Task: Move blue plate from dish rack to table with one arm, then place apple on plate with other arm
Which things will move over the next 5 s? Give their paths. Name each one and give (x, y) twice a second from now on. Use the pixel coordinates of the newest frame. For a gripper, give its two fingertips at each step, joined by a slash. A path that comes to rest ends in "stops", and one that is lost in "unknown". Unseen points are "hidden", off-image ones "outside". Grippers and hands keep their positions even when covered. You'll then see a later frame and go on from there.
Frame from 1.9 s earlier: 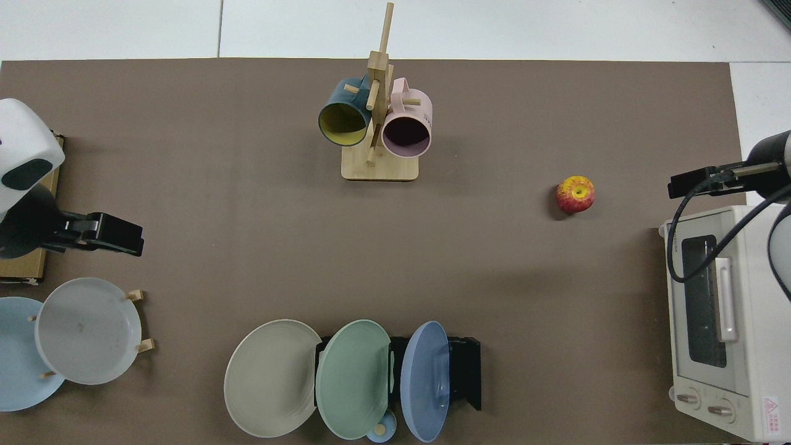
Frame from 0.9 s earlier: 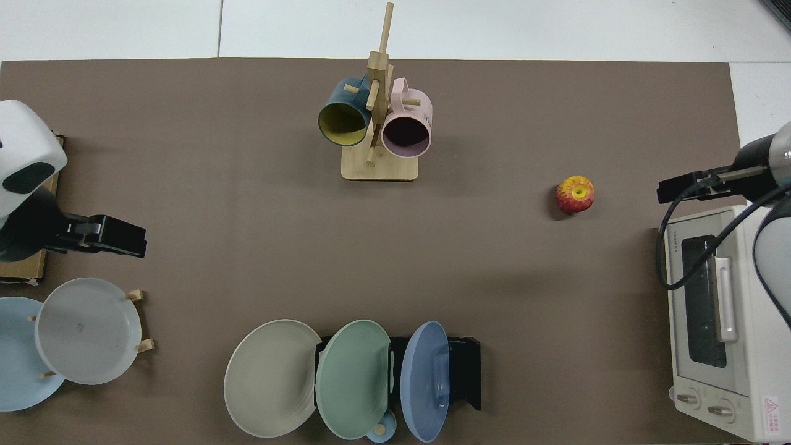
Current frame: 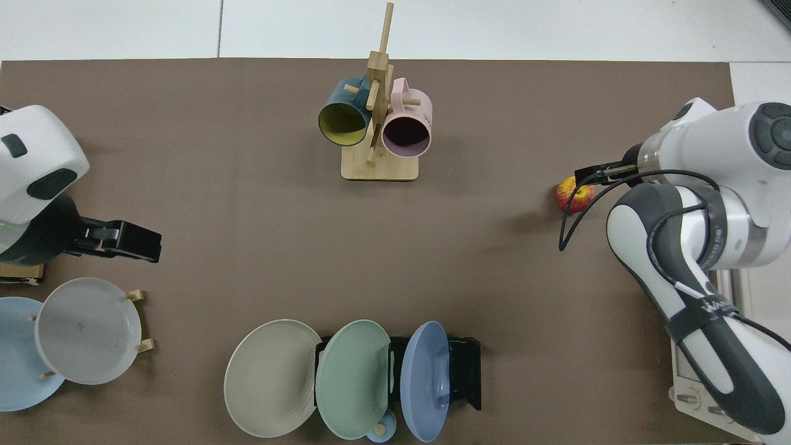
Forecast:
blue plate: (425, 381) (425, 381) (425, 381) (425, 381) (425, 381) (429, 381) (432, 381) (435, 378) (432, 370) (427, 365) (419, 343)
red and yellow apple: (575, 194) (575, 194) (575, 194) (575, 194) (575, 194) (595, 172) (615, 174) (636, 179) stops
robot's left gripper: (154, 254)/(82, 250) (205, 283)/(135, 272) (294, 328)/(231, 313) (405, 387)/(351, 371) (438, 396)/(386, 382) (457, 407)/(408, 397) (460, 407)/(428, 401) (455, 408)/(434, 404) (419, 378)/(411, 377) (405, 368)/(401, 368) (389, 348)/(386, 348)
robot's right gripper: (631, 175)/(583, 180) (599, 175)/(556, 181) (594, 183)/(552, 190) (587, 187)/(557, 192) (588, 181)/(557, 186) (607, 160)/(575, 164) (660, 166)/(624, 168) stops

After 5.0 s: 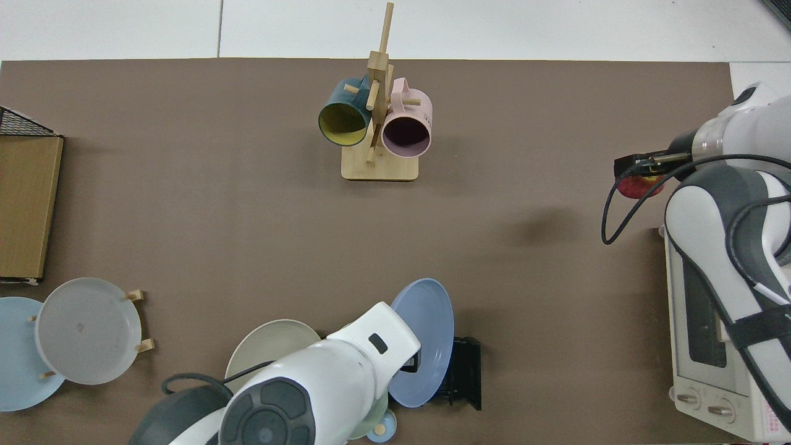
blue plate: (419, 342) (388, 308) (356, 266) (351, 244) (373, 242) stops
red and yellow apple: (640, 180) (627, 179) (598, 168) (574, 176) (561, 190) (550, 194) (493, 210) hidden hidden hidden hidden
robot's left gripper: (388, 347)/(385, 347) (332, 288)/(329, 288) (304, 247)/(302, 247) (315, 244)/(313, 245) (335, 240)/(328, 240) (345, 227)/(324, 230) (321, 207)/(291, 211) (243, 214)/(201, 210) (182, 226)/(136, 220) (165, 227)/(99, 218) (153, 235)/(85, 225)
robot's right gripper: (655, 169)/(619, 171) (634, 162)/(598, 166) (596, 152)/(562, 156) (577, 172)/(545, 173) (582, 183)/(550, 184) (538, 191)/(505, 191) (476, 211)/(441, 211) (414, 237)/(379, 235) (400, 239)/(366, 237) (391, 244)/(359, 244) (399, 243)/(354, 242)

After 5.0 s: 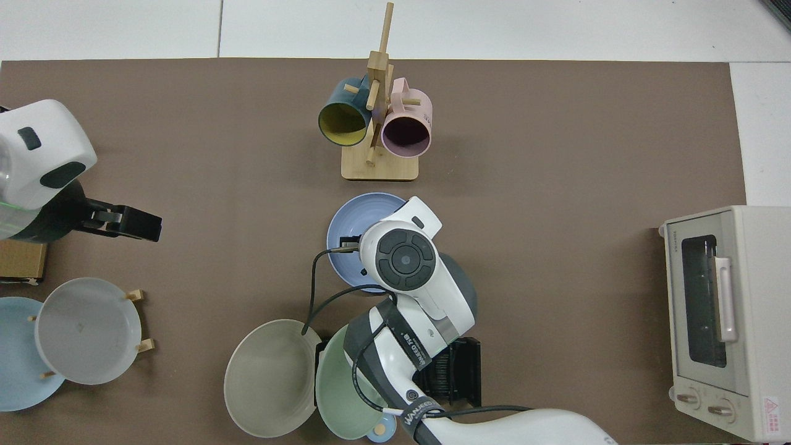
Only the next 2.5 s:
robot's right gripper: (399, 243)/(354, 242) (413, 227)/(367, 224) (523, 187)/(471, 186) (600, 192)/(543, 195) (667, 197)/(608, 199) (684, 196)/(624, 200)

